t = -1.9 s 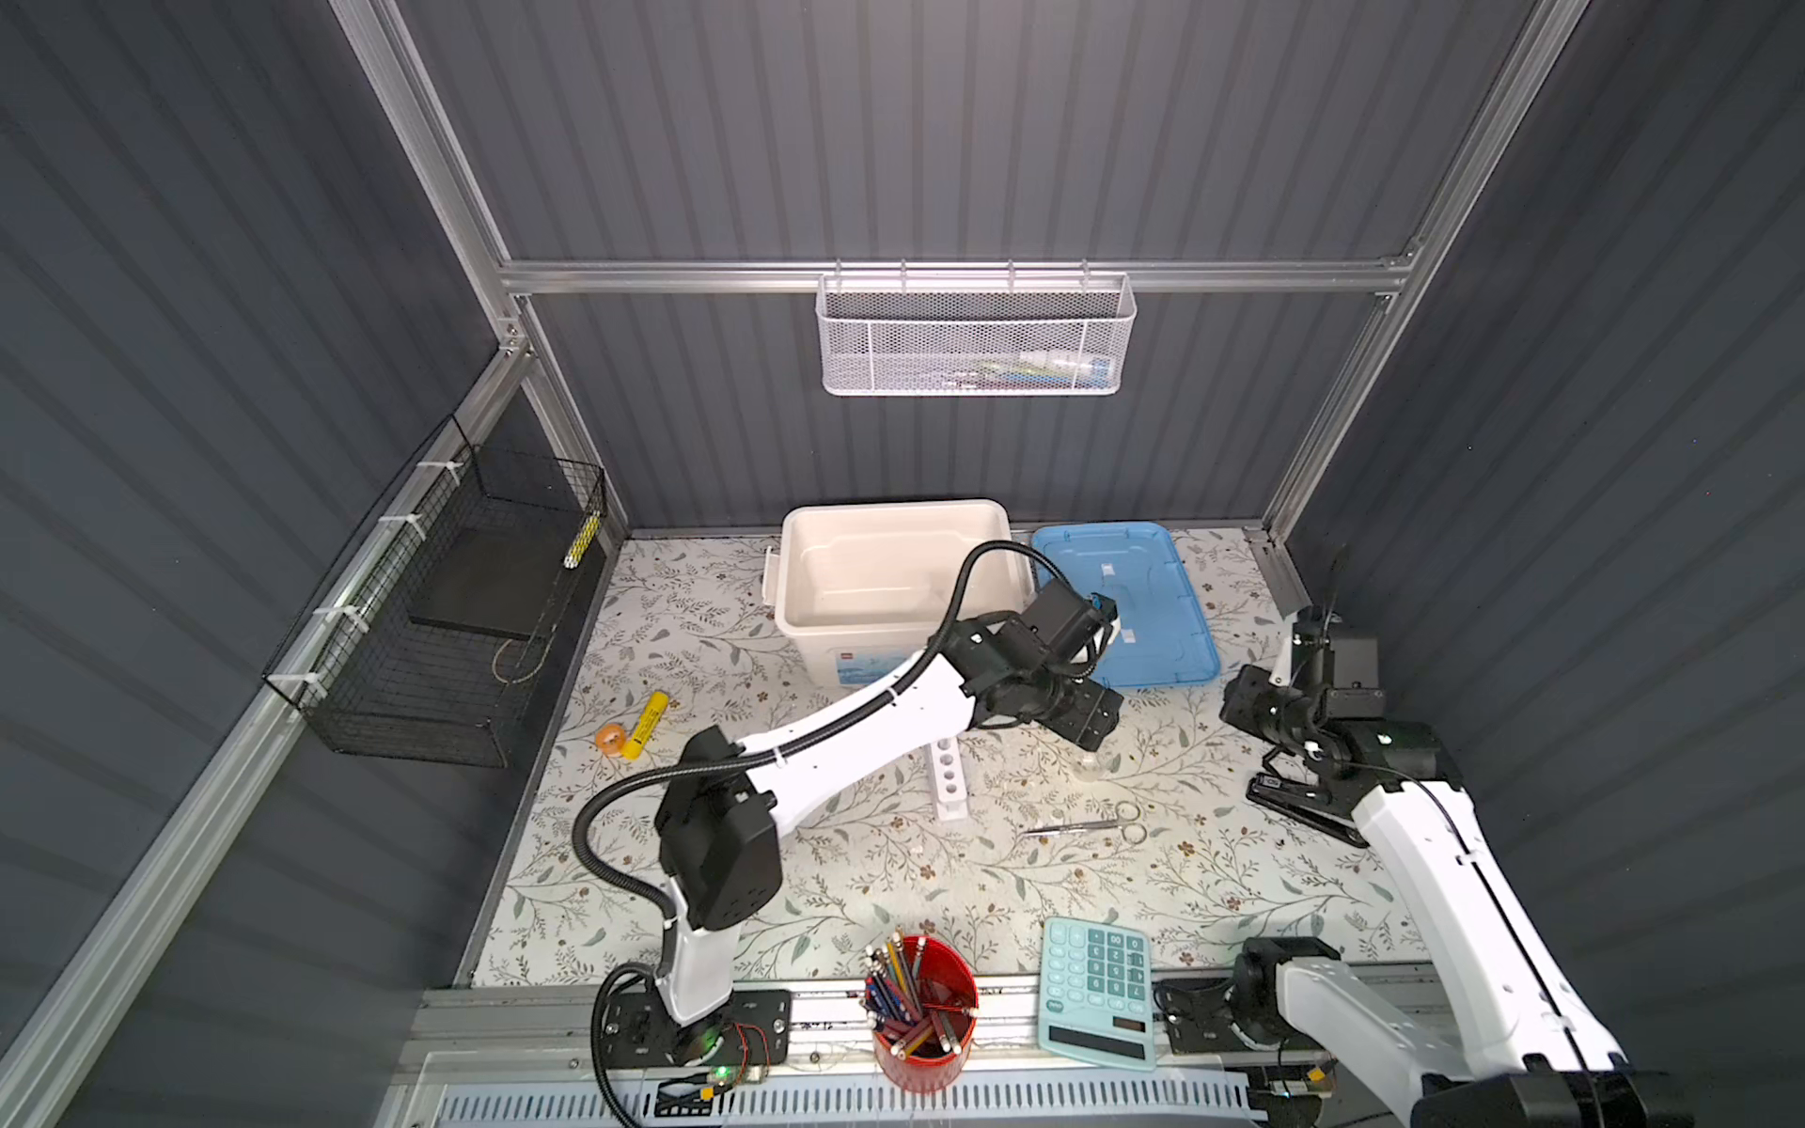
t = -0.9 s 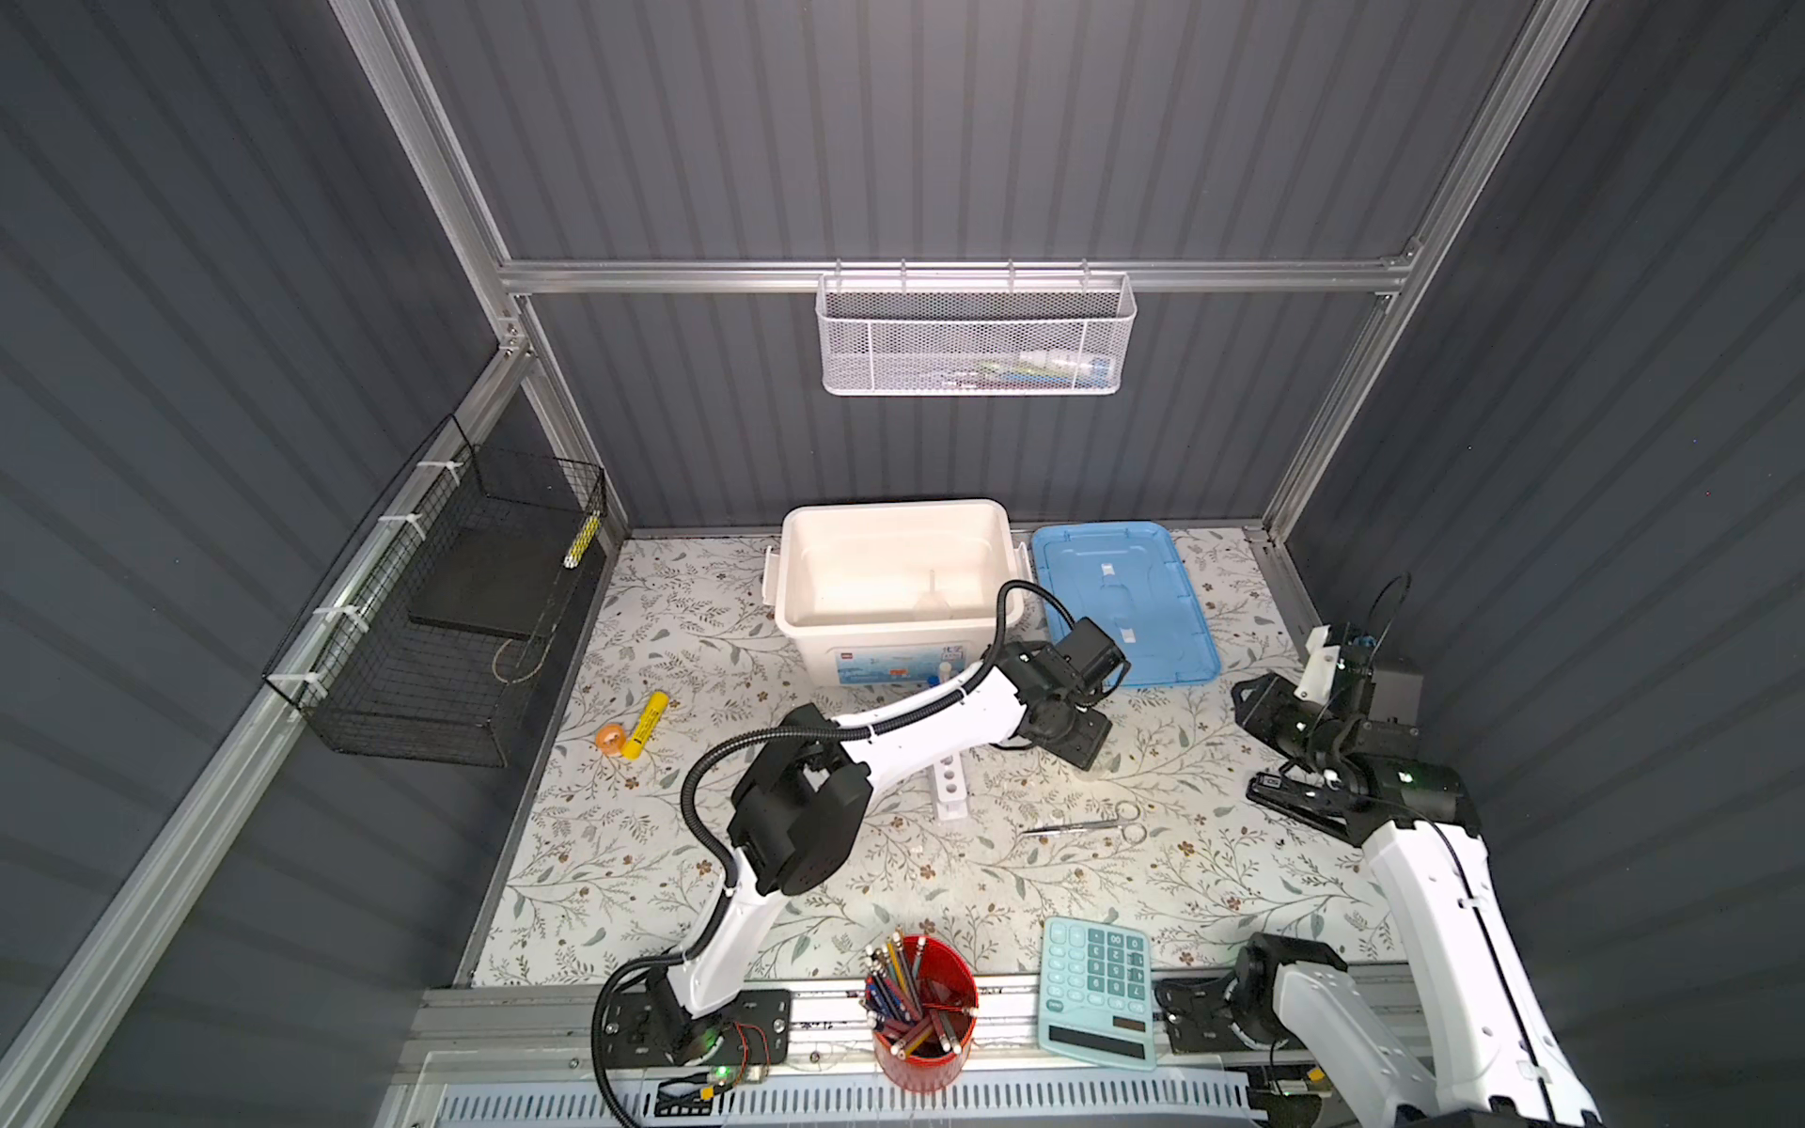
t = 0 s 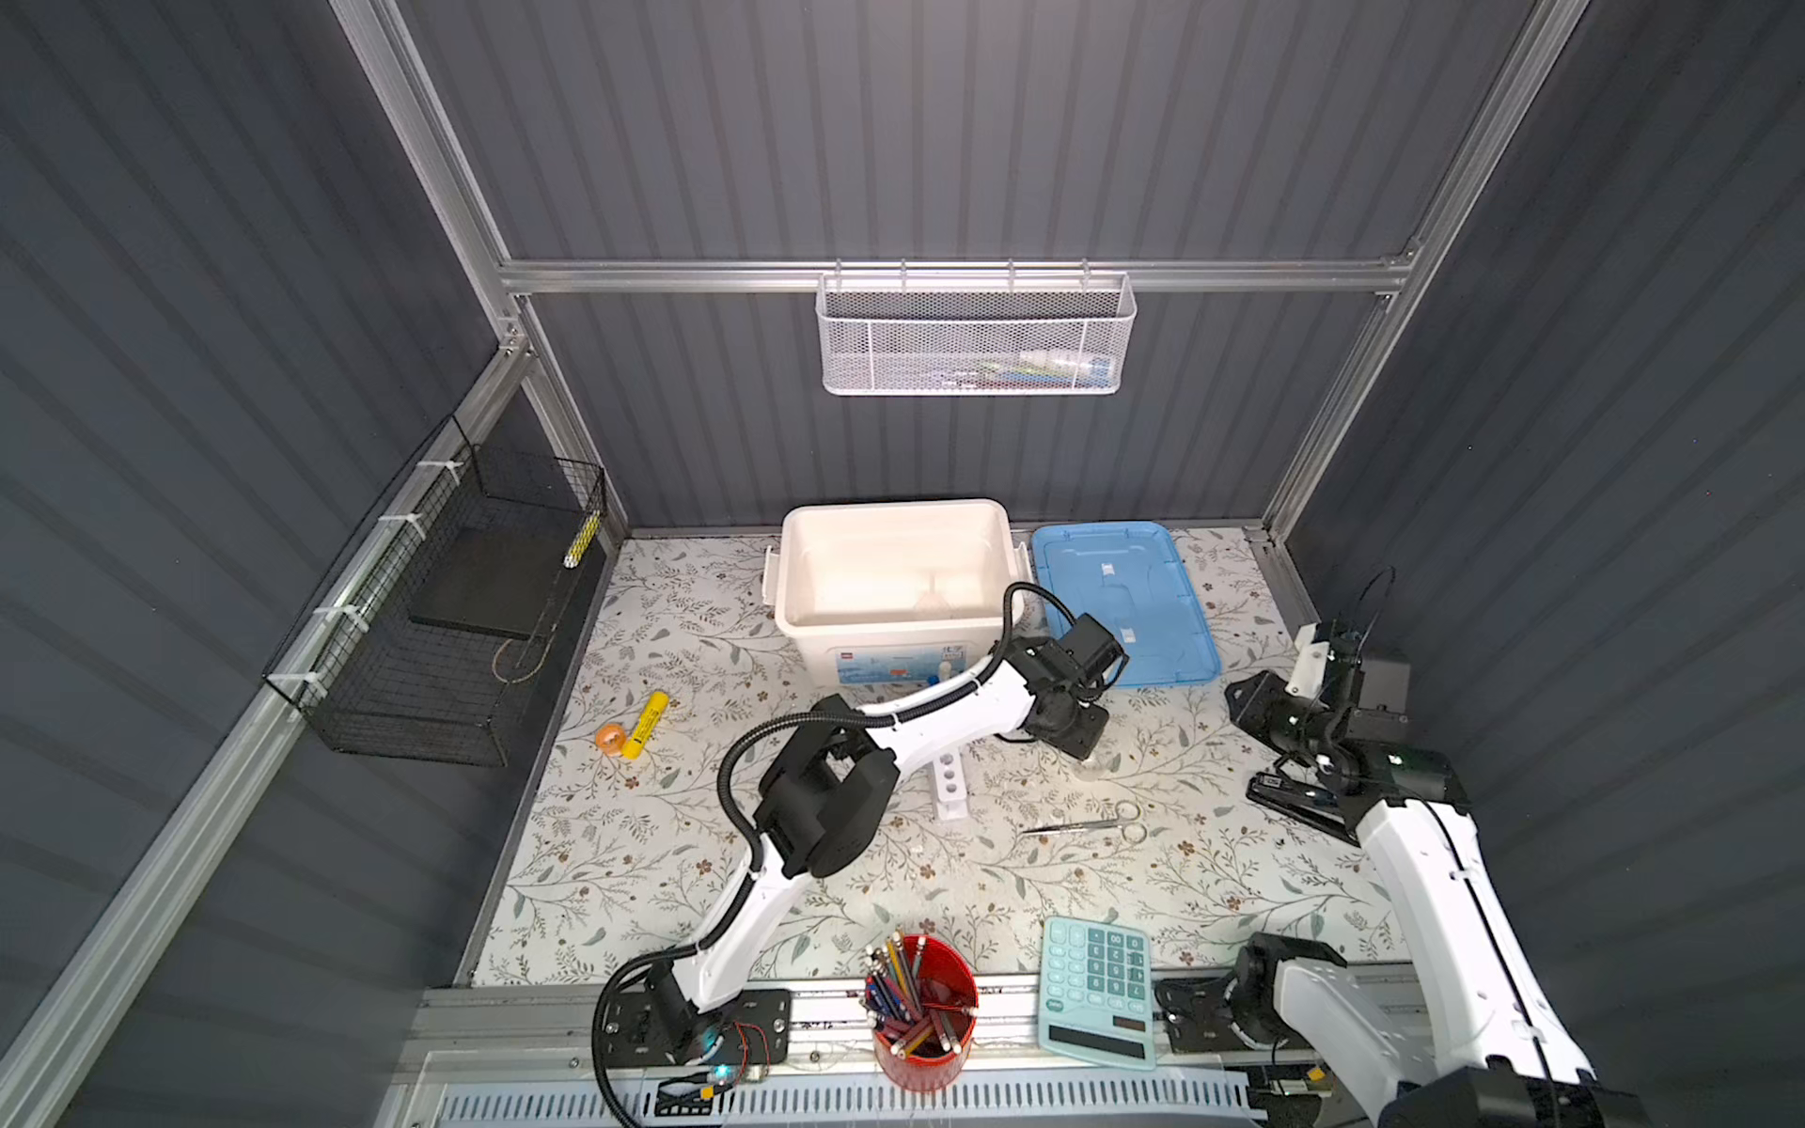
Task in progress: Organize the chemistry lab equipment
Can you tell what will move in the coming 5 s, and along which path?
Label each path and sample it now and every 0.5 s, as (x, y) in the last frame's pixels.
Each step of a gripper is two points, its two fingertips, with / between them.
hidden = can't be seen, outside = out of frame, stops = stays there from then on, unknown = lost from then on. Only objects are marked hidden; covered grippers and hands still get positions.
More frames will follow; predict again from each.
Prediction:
robot's left gripper: (1067, 730)/(1091, 743) (1070, 743)/(1085, 752) (1075, 752)/(1080, 755) (1075, 751)/(1075, 751) (1078, 703)/(1078, 703) (937, 528)/(937, 528) (836, 521)/(837, 522) (850, 559)/(850, 559) (843, 577)/(843, 577) (845, 590)/(845, 590) (848, 607)/(848, 607)
robot's right gripper: (1230, 689)/(1245, 699) (1230, 682)/(1245, 691) (1227, 680)/(1242, 689) (1227, 679)/(1242, 688) (1226, 683)/(1240, 691) (1225, 680)/(1239, 689) (1216, 684)/(1229, 693) (1210, 689)/(1223, 697) (1195, 693)/(1208, 702) stops

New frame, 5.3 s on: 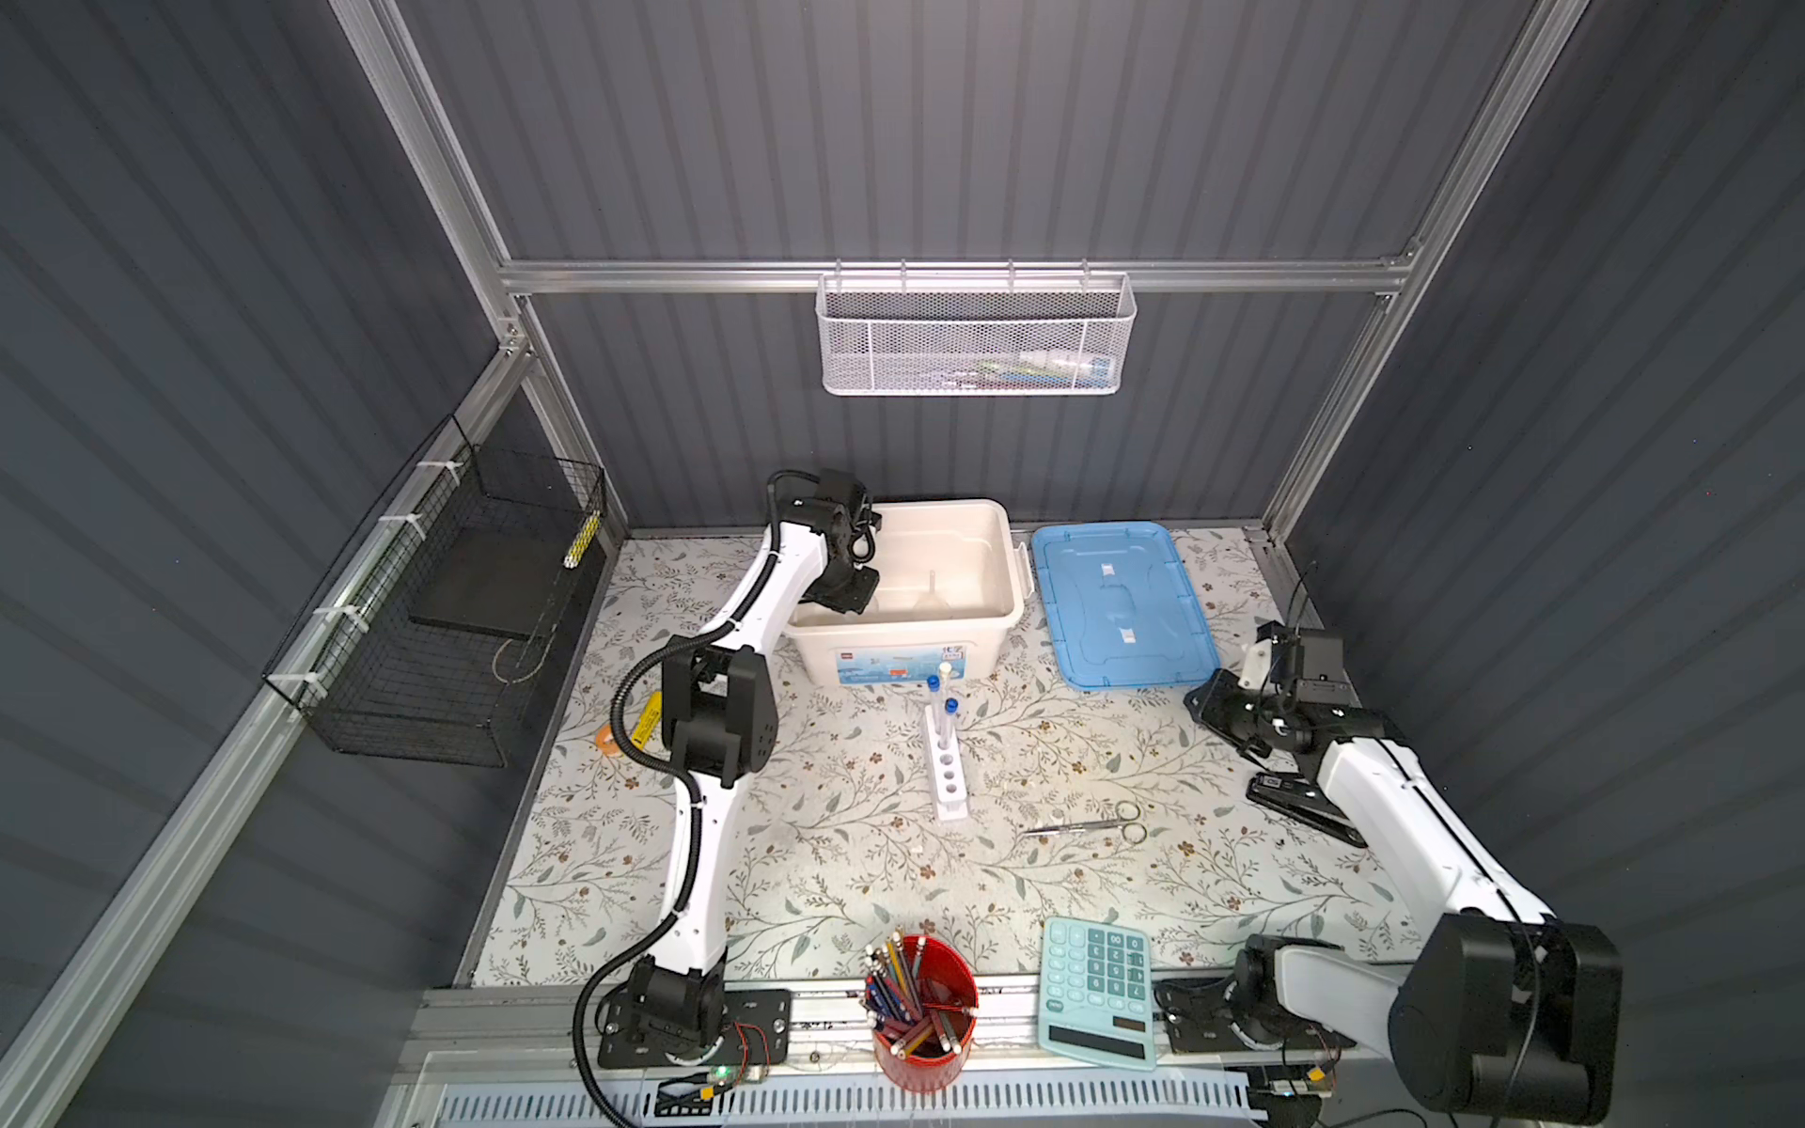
robot's left gripper: (849, 606)/(849, 606) (850, 613)/(850, 613) (850, 613)/(850, 614) (848, 613)/(851, 614) (841, 606)/(859, 614) (834, 576)/(862, 587) (813, 511)/(859, 530) (773, 561)/(843, 594) stops
robot's right gripper: (1187, 698)/(1200, 706) (1186, 694)/(1199, 702) (1185, 695)/(1198, 702) (1181, 698)/(1194, 705) (1180, 699)/(1192, 706) (1183, 692)/(1197, 700) (1171, 698)/(1189, 703) (1102, 760)/(1129, 743) (1070, 839)/(1086, 816) (1062, 842)/(1074, 823) (1061, 827)/(1065, 820)

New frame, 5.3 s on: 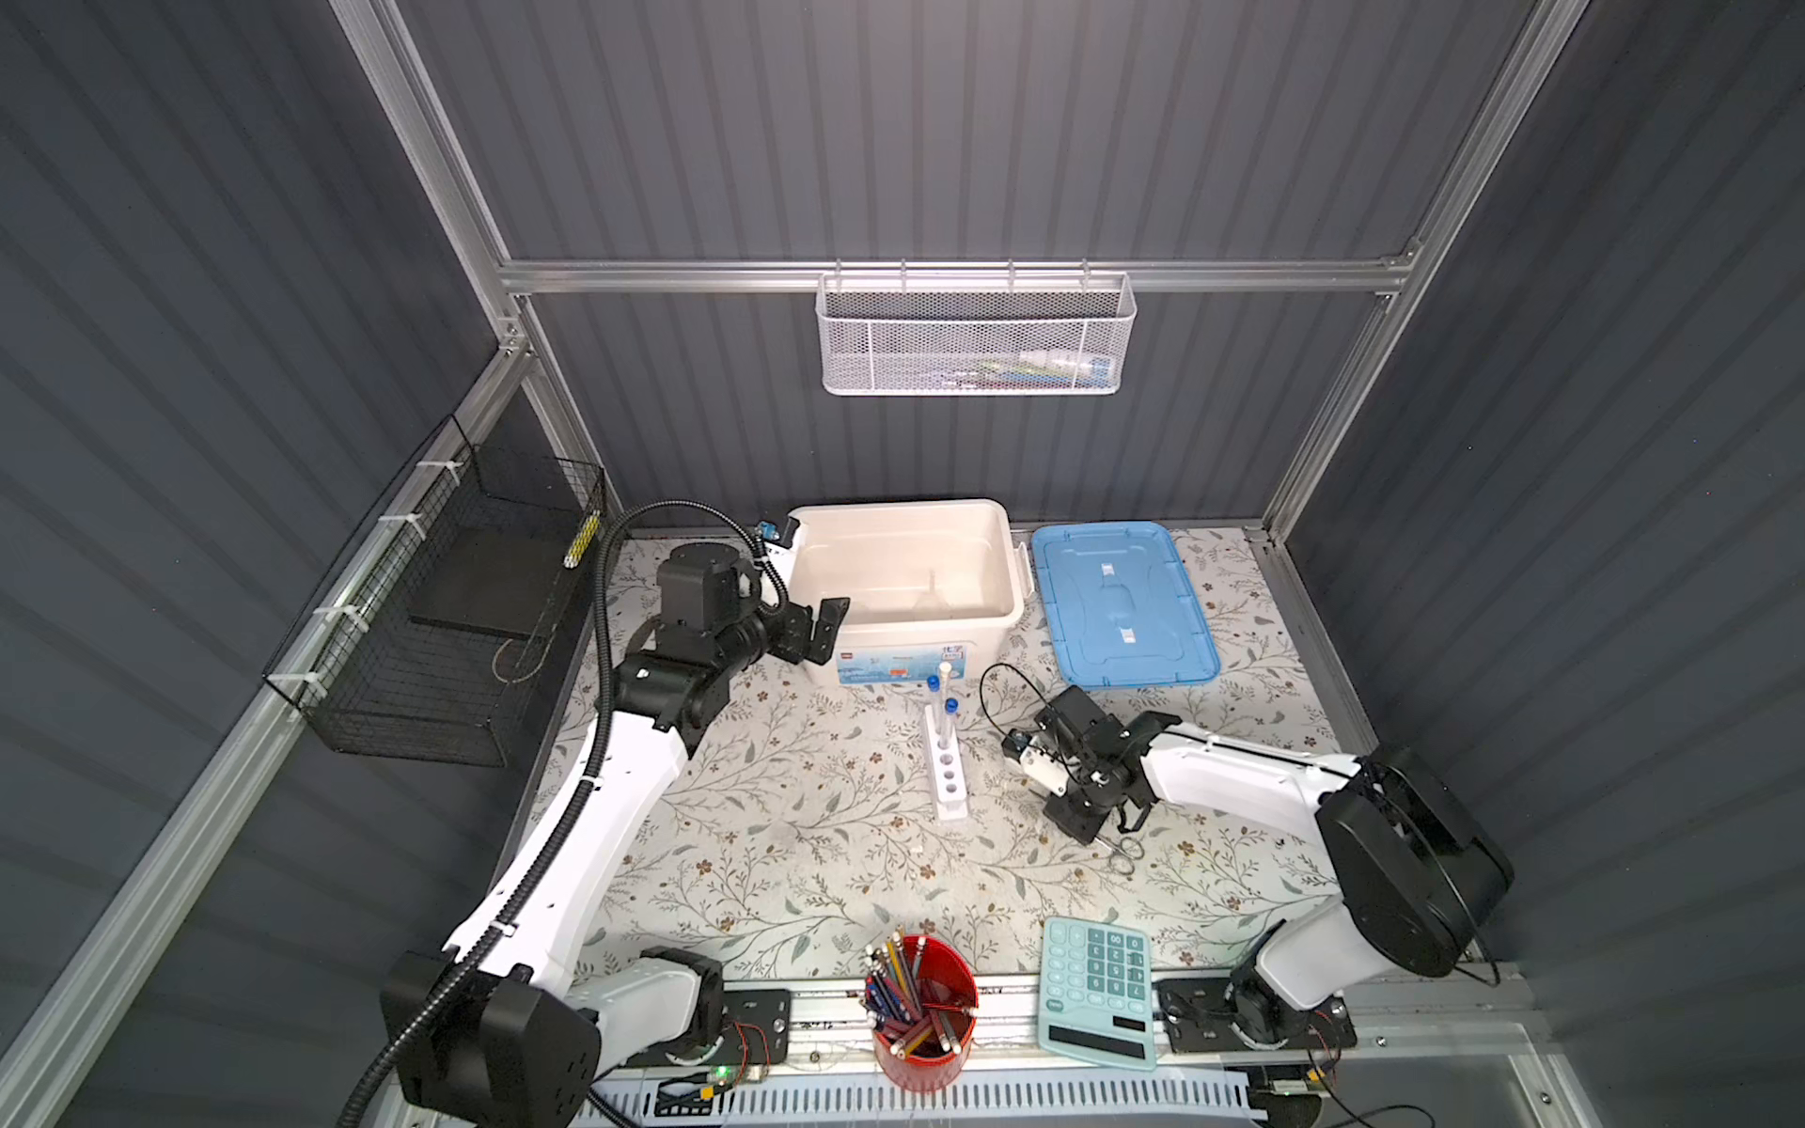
metal scissor-style forceps: (1094, 826) (1099, 822) (1100, 818) (1101, 818) (1104, 815) (1109, 801) (1112, 789) (1115, 777) stops
robot's left gripper: (774, 575)/(843, 602) (786, 580)/(853, 606) (795, 591)/(859, 617) (796, 591)/(860, 618) (796, 591)/(860, 618) (801, 592)/(863, 620) (944, 665)/(992, 711) (981, 699)/(1031, 742) (903, 617)/(964, 658) (886, 615)/(949, 655) (879, 614)/(943, 653)
robot's right gripper: (1062, 816)/(1065, 811) (1068, 793)/(1071, 789) (1057, 796)/(1065, 786) (1047, 784)/(1054, 776) (1052, 776)/(1054, 774) (1062, 751)/(1065, 749) (1074, 721)/(1076, 720) (1096, 712)/(1096, 712) (1095, 748)/(1108, 743) (1077, 742)/(1091, 734) (1080, 743)/(1085, 740)

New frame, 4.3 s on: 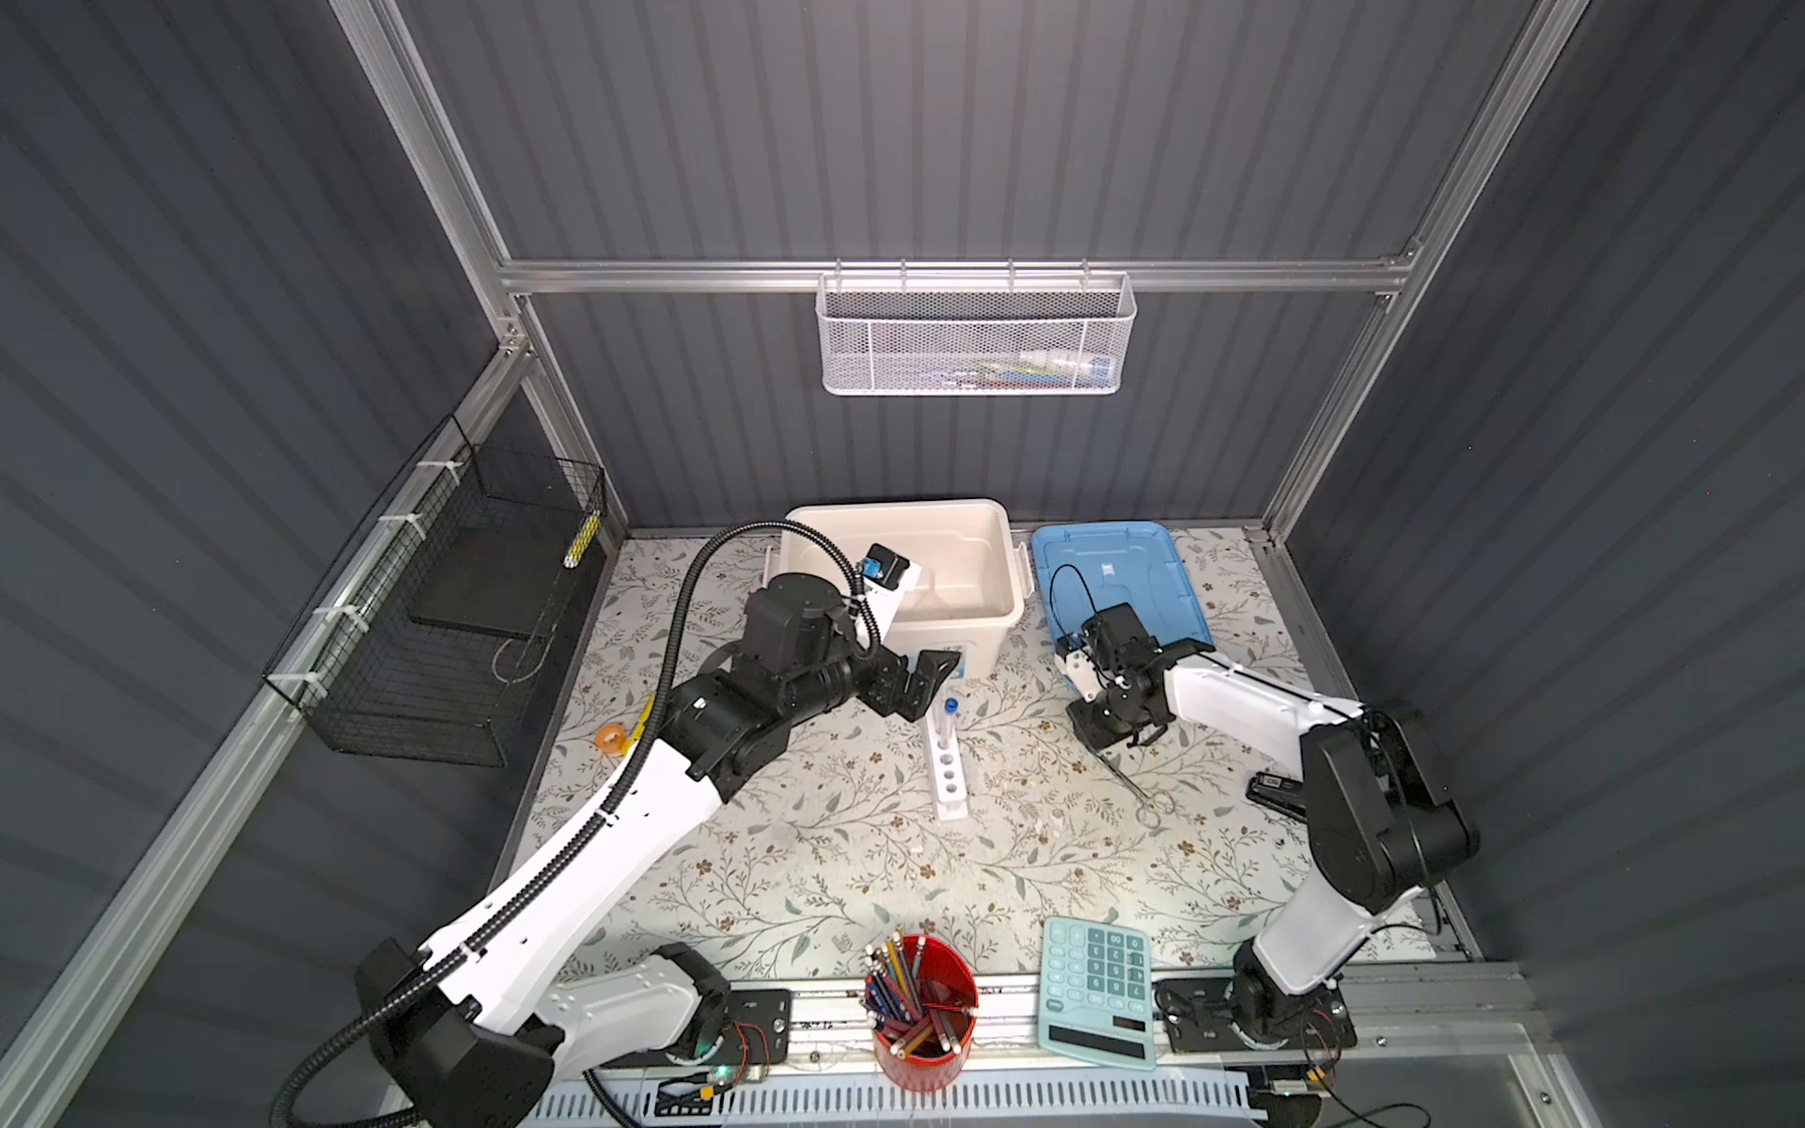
robot's left gripper: (891, 614)/(954, 655) (881, 613)/(945, 652) (878, 617)/(941, 655) (895, 634)/(953, 672) (966, 690)/(1016, 733) (997, 705)/(1046, 748) (1000, 699)/(1051, 743) (955, 641)/(1013, 685) (946, 634)/(1004, 677) (947, 639)/(1003, 683) (969, 666)/(1023, 714)
robot's right gripper: (1078, 736)/(1094, 728) (1078, 744)/(1090, 737) (1080, 739)/(1081, 739) (1089, 714)/(1089, 714) (1098, 694)/(1098, 694) (1116, 674)/(1116, 674) (1120, 693)/(1130, 692) (1107, 730)/(1127, 729) (1107, 754)/(1124, 754) (1104, 761)/(1119, 762) (1116, 758)/(1136, 761)

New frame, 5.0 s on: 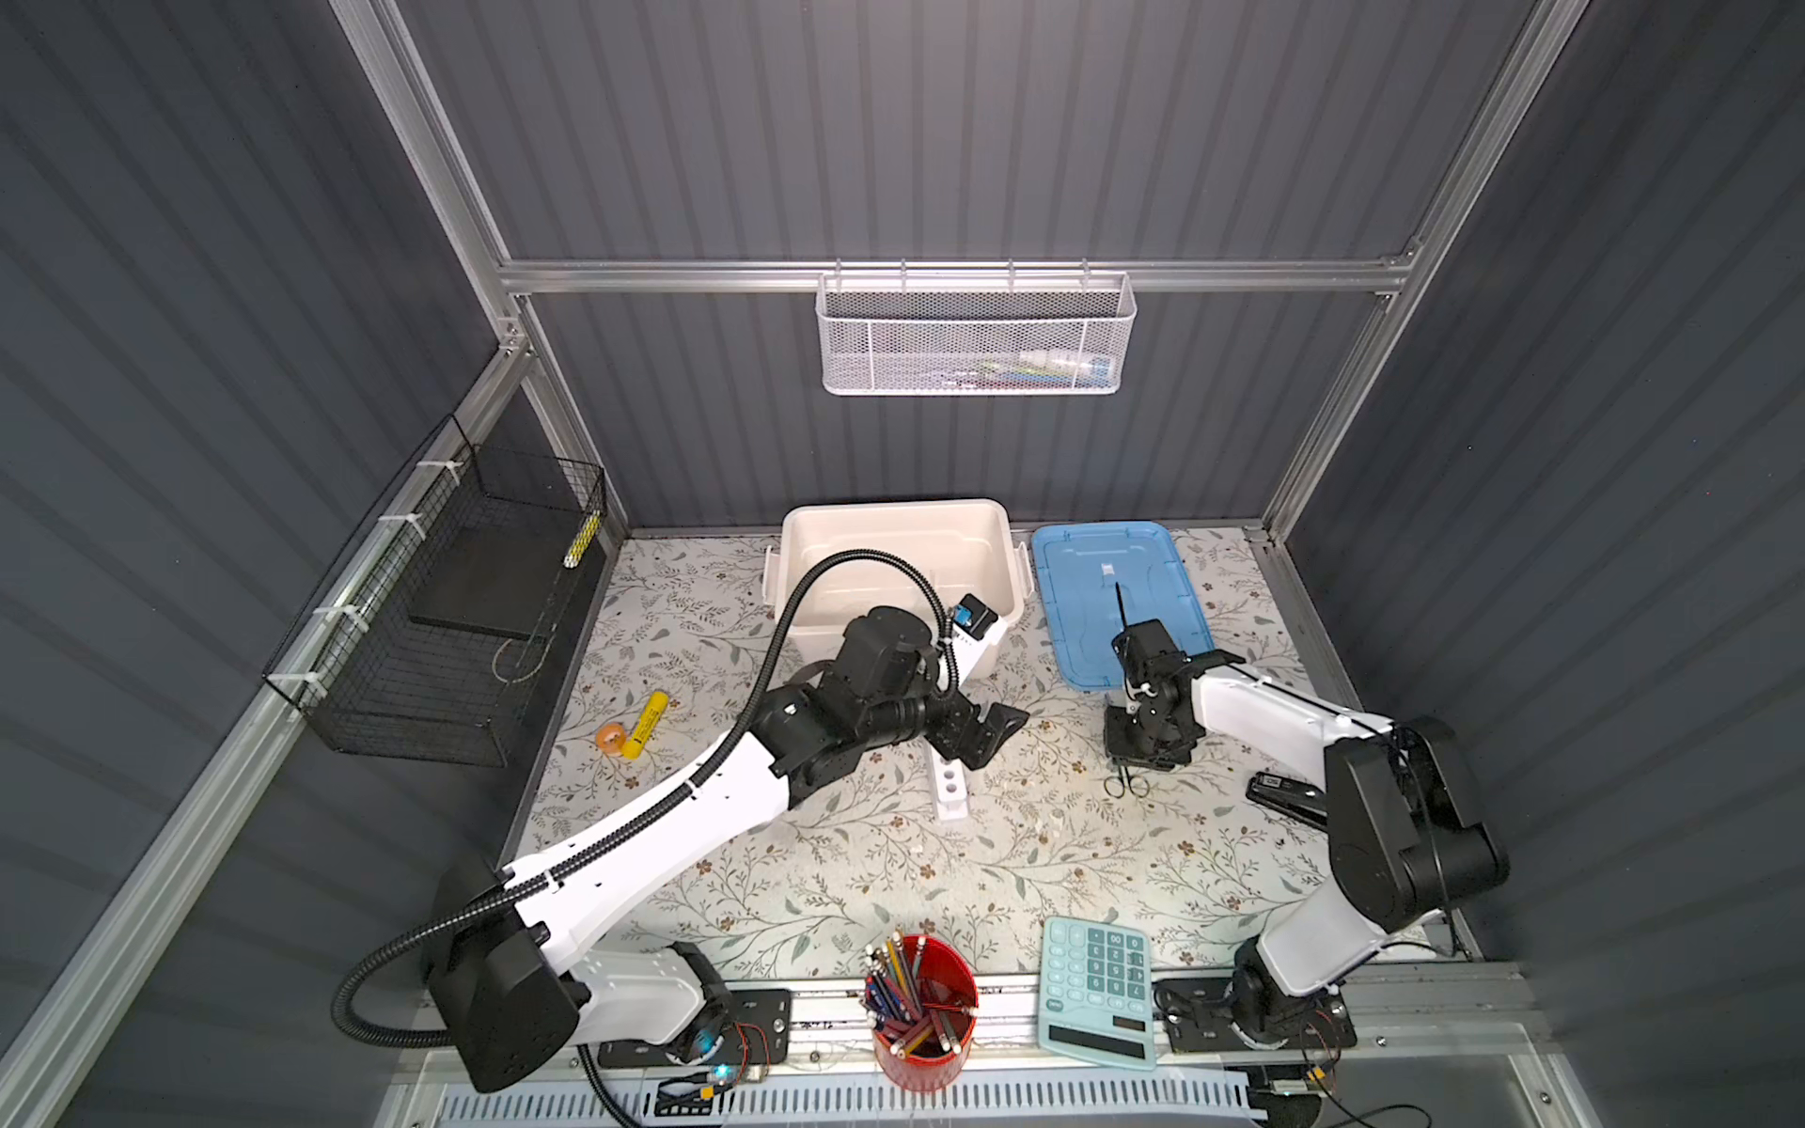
robot's left gripper: (969, 666)/(1023, 714) (974, 672)/(1026, 720) (1001, 684)/(1051, 735) (1038, 716)/(1079, 770) (1038, 726)/(1076, 783) (1024, 704)/(1064, 758) (1007, 700)/(1048, 753) (994, 704)/(1035, 756) (1017, 721)/(1056, 776) (1016, 717)/(1055, 772) (1029, 677)/(1072, 737)
robot's right gripper: (1116, 758)/(1136, 761) (1095, 773)/(1112, 778) (1145, 710)/(1168, 719) (1157, 738)/(1177, 749) (1149, 739)/(1170, 751) (1151, 742)/(1168, 751) (1149, 741)/(1161, 748) (1151, 741)/(1157, 744) (1151, 739)/(1152, 740) (1150, 736)/(1150, 736) (1154, 722)/(1154, 722)

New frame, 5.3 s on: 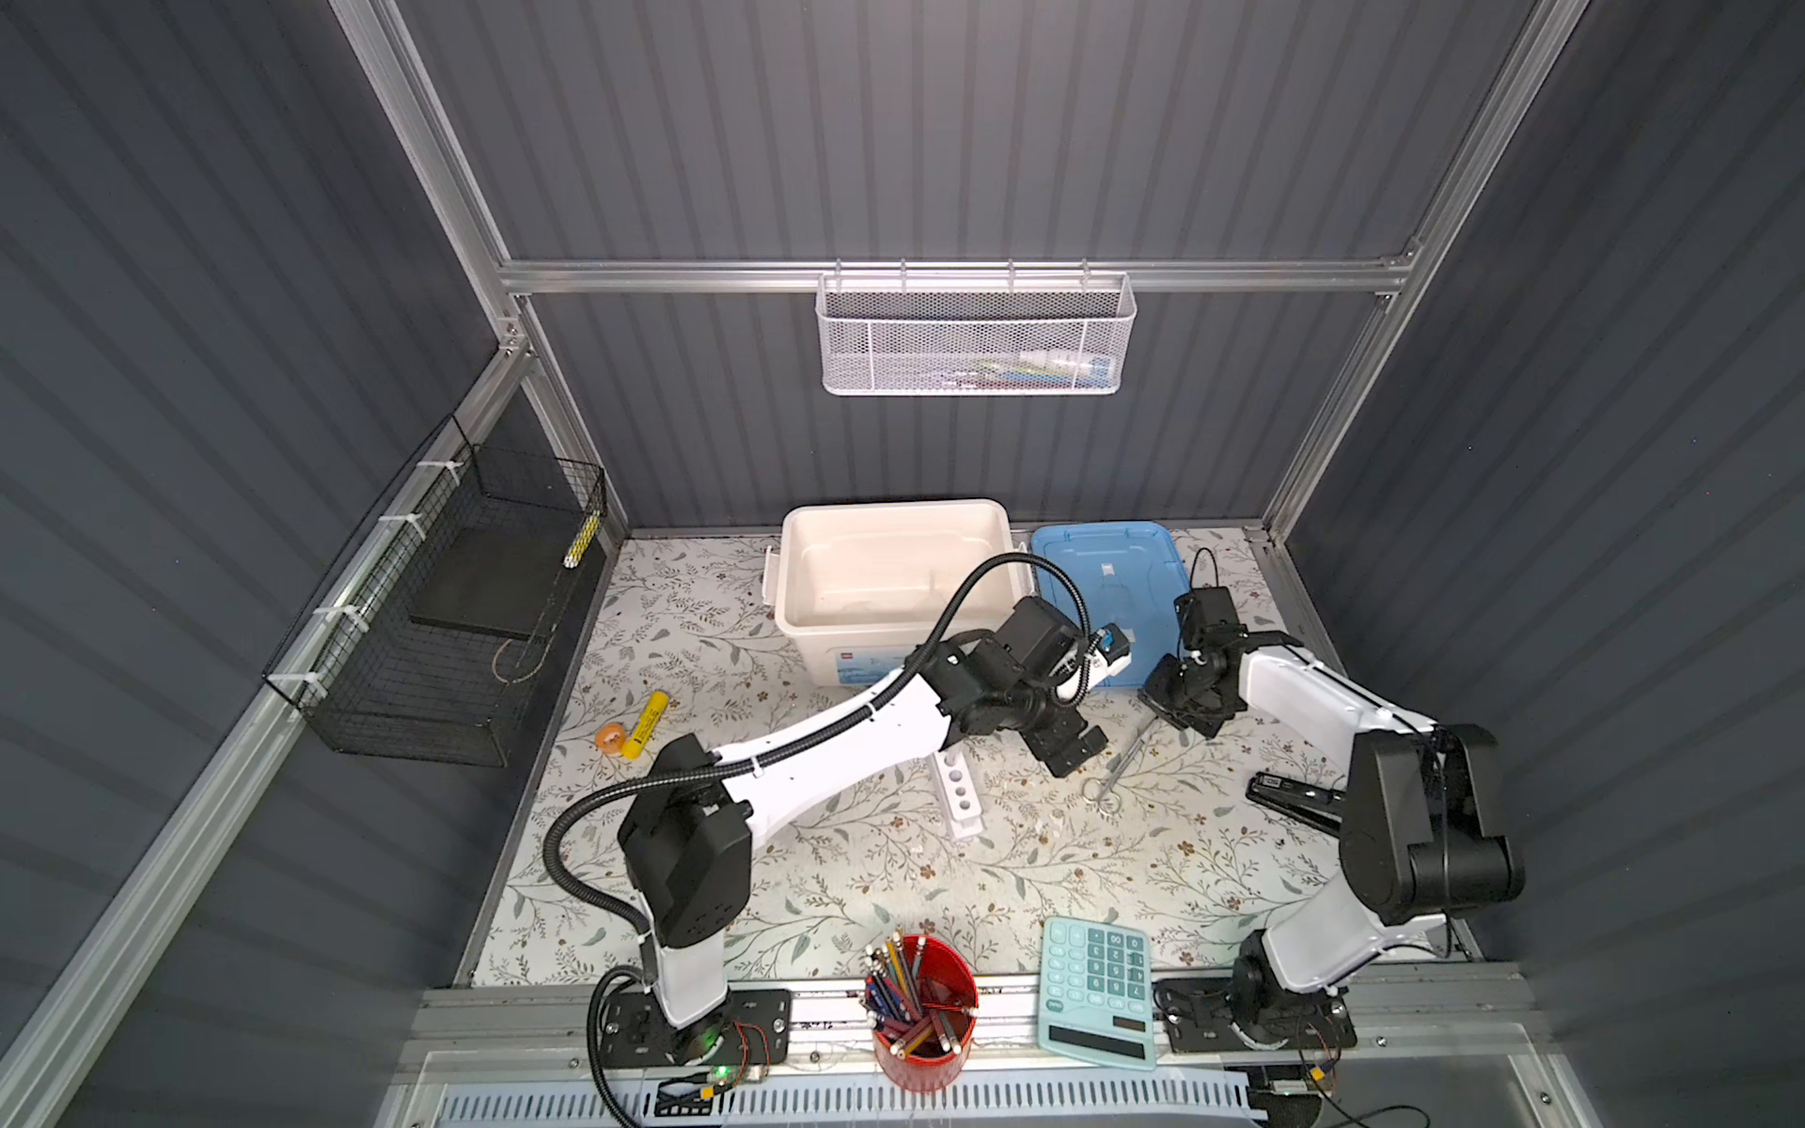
robot's left gripper: (1058, 685)/(1100, 746) (1087, 709)/(1131, 765) (1094, 732)/(1136, 783) (1107, 730)/(1148, 780) (1122, 727)/(1158, 773) (1114, 738)/(1148, 783) (1106, 752)/(1136, 793) (1104, 737)/(1129, 771) (1111, 740)/(1131, 769) stops

